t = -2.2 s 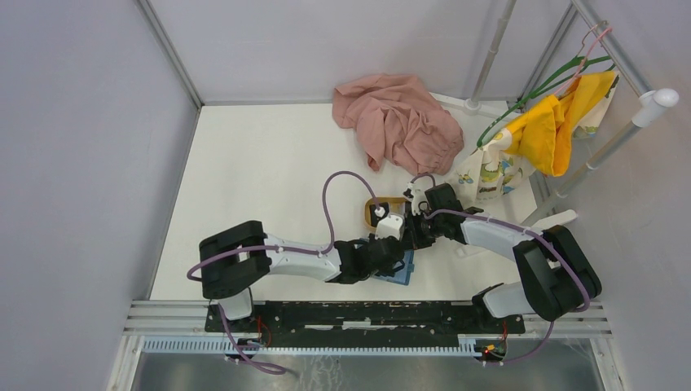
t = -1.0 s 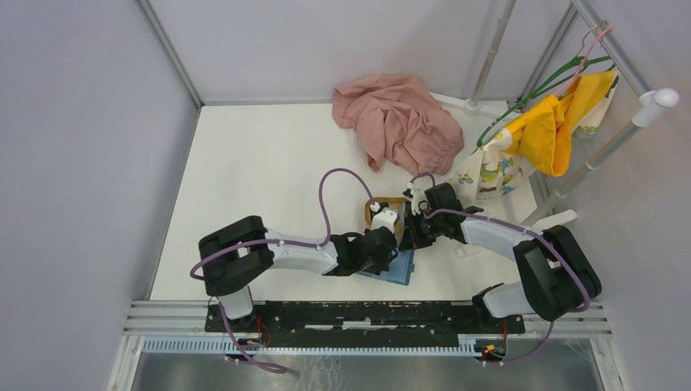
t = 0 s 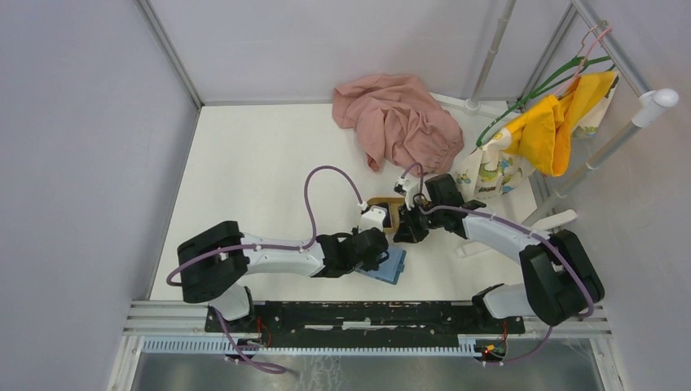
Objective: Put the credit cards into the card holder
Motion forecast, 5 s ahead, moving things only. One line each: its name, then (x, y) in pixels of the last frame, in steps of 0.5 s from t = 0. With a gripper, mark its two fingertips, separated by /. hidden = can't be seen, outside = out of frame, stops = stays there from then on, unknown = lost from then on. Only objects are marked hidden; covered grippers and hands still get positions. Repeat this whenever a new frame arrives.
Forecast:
robot's left gripper: (373, 253)/(380, 255) (331, 249)/(349, 252) (329, 254)/(333, 254) (343, 254)/(346, 255) (342, 259)/(345, 259) (330, 244)/(345, 246) (326, 211)/(353, 215) (314, 176)/(344, 182) (333, 170)/(359, 179) (326, 172)/(351, 179) (326, 175)/(348, 178)
robot's right gripper: (394, 239)/(394, 238) (383, 268)/(383, 268) (374, 259)/(374, 259) (371, 255)/(371, 255) (375, 252)/(375, 252) (390, 218)/(392, 195) (394, 205)/(400, 174) (390, 206)/(397, 179) (385, 208)/(393, 183) (382, 205)/(394, 186) (384, 202)/(397, 193)

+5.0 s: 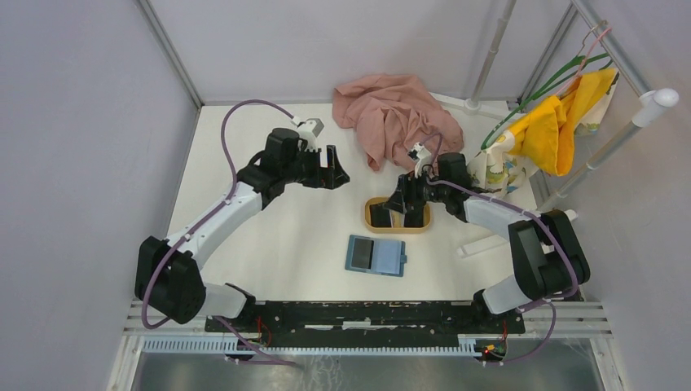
oval wooden tray: (396, 215) (396, 215) (395, 216) (392, 219) (391, 219) (390, 220) (389, 221) stops
black credit card: (380, 215) (380, 215) (378, 217) (374, 221) (374, 221) (373, 222) (372, 223) (370, 225) (369, 228) (369, 230) (375, 229)
robot's left gripper: (326, 176)/(348, 179) (330, 181)/(349, 183) (333, 184)/(351, 186) (333, 185)/(351, 186) (334, 185)/(350, 186) (341, 205)/(353, 204) (351, 217)/(358, 217) (354, 220)/(356, 220) stops
robot's right gripper: (384, 205)/(396, 197) (383, 213)/(395, 207) (378, 214)/(388, 211) (375, 218)/(381, 218) (377, 217)/(384, 216) (373, 213)/(382, 211) (371, 214)/(379, 213) (369, 215)/(373, 215) (368, 219)/(373, 218) (361, 221)/(364, 220) (363, 226)/(368, 223)

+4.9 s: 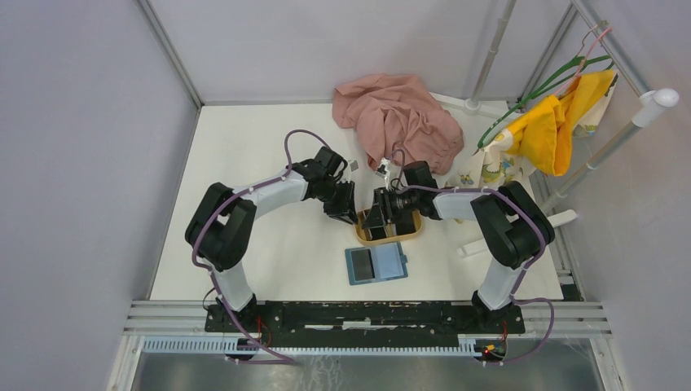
black credit card: (375, 229) (374, 228) (374, 228) (374, 227) (375, 227) (375, 224) (374, 221) (374, 218) (375, 218) (375, 218) (381, 214)
robot's right gripper: (362, 226)/(368, 224) (364, 226)/(370, 223) (363, 228)/(369, 226) (372, 220)/(376, 220) (366, 225)/(372, 223) (369, 229)/(370, 229) (374, 221)/(375, 221) (375, 220)/(376, 219) (377, 217)/(379, 217) (380, 215)/(380, 215) (385, 210)/(385, 210)

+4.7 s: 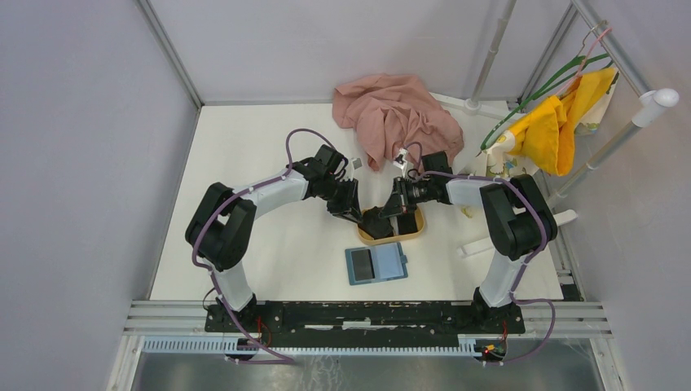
black credit card: (376, 218) (383, 212) (386, 206) (377, 211) (370, 216) (369, 217) (369, 218) (365, 219) (353, 234) (343, 247) (342, 255)
robot's left gripper: (359, 221)/(362, 221) (359, 219)/(365, 219) (344, 181)/(358, 185) (339, 203)/(352, 207) (370, 227)/(377, 231) (376, 223)/(378, 224) (373, 222)/(373, 222) (366, 224)/(366, 224) (348, 237)/(348, 237) (343, 245)/(343, 245) (340, 253)/(340, 253)
robot's right gripper: (380, 215)/(380, 215) (387, 208)/(387, 208) (393, 198)/(393, 198) (385, 207)/(385, 207) (378, 213)/(378, 213) (377, 215)/(377, 215) (376, 216)/(376, 216) (377, 216)/(376, 211) (396, 235)/(393, 221) (397, 249)/(395, 244) (386, 252)/(386, 252)

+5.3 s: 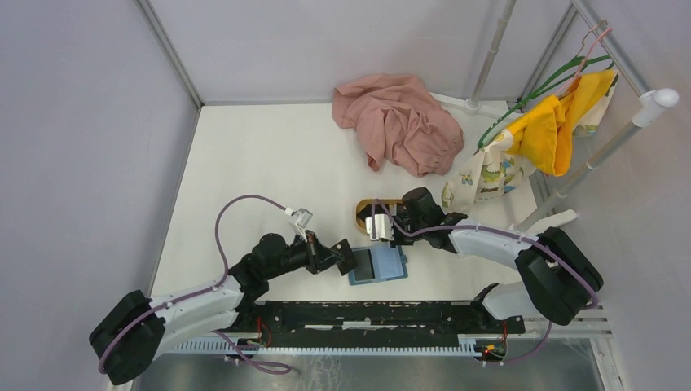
black credit card: (344, 256) (353, 260) (362, 260) (364, 261) (367, 262) (368, 265) (370, 267) (373, 266) (374, 266) (379, 266) hidden
robot's left gripper: (344, 256)/(344, 256) (354, 259)/(354, 259) (360, 260)/(360, 260) (363, 260)/(363, 260) (367, 261)/(367, 261) (368, 262)/(368, 262) (370, 265)/(370, 265) (373, 265)/(373, 265) (375, 265)/(375, 265) (380, 265)/(381, 264) (381, 265)/(382, 264)
robot's right gripper: (385, 234)/(385, 234) (387, 236)/(386, 231) (397, 272)/(388, 259) (401, 272)/(393, 262) (401, 272)/(394, 262) (401, 272)/(394, 262) (401, 272)/(394, 262) (401, 272)/(395, 262) (402, 272)/(395, 262) (400, 276)/(391, 264) (369, 276)/(368, 275)

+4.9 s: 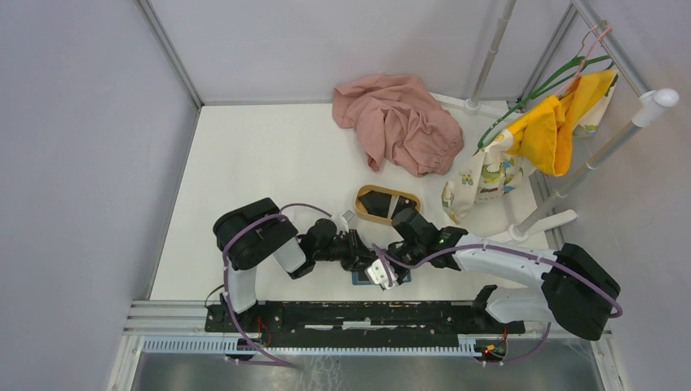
blue card holder: (381, 267) (382, 266) (382, 264) (380, 261) (380, 260) (384, 257) (379, 248) stops
black credit card: hidden hidden hidden hidden (387, 248) (391, 246) (388, 241) (387, 241) (385, 242) (380, 243) (371, 248)
dark grey credit card: hidden hidden hidden hidden (374, 272) (375, 267) (367, 254) stops
robot's left gripper: (381, 265)/(382, 264) (381, 265)/(383, 263) (381, 263)/(385, 260) (377, 260)/(381, 258) (375, 260)/(376, 260) (380, 253)/(381, 253) (372, 240)/(375, 240) (366, 239)/(371, 239) (371, 246)/(376, 245) stops
robot's right gripper: (372, 275)/(371, 274) (369, 272)/(369, 272) (380, 268)/(379, 268) (388, 256)/(387, 251) (391, 249)/(391, 236) (392, 245)/(395, 234) (389, 246)/(391, 237) (389, 238)/(394, 232) (389, 239)/(394, 235) (384, 241)/(388, 239) (381, 241)/(384, 238)

